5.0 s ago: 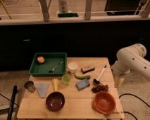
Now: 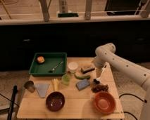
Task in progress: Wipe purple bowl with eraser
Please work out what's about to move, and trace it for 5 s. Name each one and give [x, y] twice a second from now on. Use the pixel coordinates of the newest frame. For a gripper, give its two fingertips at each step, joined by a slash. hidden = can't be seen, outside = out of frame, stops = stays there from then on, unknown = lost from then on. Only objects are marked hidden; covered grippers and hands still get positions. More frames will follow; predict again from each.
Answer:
wooden eraser with black felt: [88, 69] [88, 69] [88, 69] [87, 69] [87, 69] [87, 69] [87, 68] [88, 68] [88, 67] [89, 66] [90, 66]
robot's right gripper: [98, 77]/[92, 64] [97, 76]/[91, 64] [96, 75]/[90, 64] [95, 76]/[90, 64] [95, 76]/[90, 65] [94, 75]/[87, 65] [92, 74]/[87, 67] [89, 71]/[88, 69] [90, 68]/[90, 67] [91, 65]/[91, 64] [92, 65]/[91, 65]

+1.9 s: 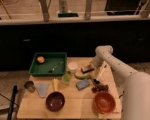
wooden eraser with black felt: [87, 69] [87, 69] [87, 69] [88, 68] [88, 67] [89, 67] [90, 66] [88, 67] [87, 69] [85, 71] [83, 73]
robot's right gripper: [96, 76]/[90, 65] [94, 75]/[87, 65] [92, 74]/[87, 66] [89, 71]/[88, 69] [90, 68]/[89, 68] [91, 66]/[91, 65] [92, 65]/[91, 65] [92, 66]/[91, 65] [91, 66]/[91, 65] [91, 67]/[90, 66] [89, 68]/[88, 68]

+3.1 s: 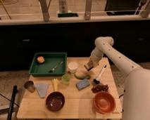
wooden eraser with black felt: [90, 66] [88, 68] [86, 69] [85, 71] [83, 73] [81, 75] [79, 77] [78, 79] [76, 80] [74, 82] [73, 84]
robot's right gripper: [92, 65]/[91, 65] [92, 66]/[91, 65] [91, 66]/[91, 65] [91, 67]/[90, 66] [89, 69]/[88, 68] [87, 70]/[86, 70] [85, 72]/[84, 71] [83, 74]/[82, 73] [79, 76]/[78, 75] [77, 78]/[76, 77] [74, 80]/[73, 80]

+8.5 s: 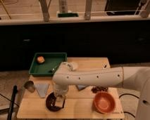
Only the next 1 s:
wooden eraser with black felt: [60, 102] [59, 99] [52, 99]
robot's right gripper: [60, 98]/[59, 98] [58, 96]/[57, 96] [52, 97]/[51, 97]

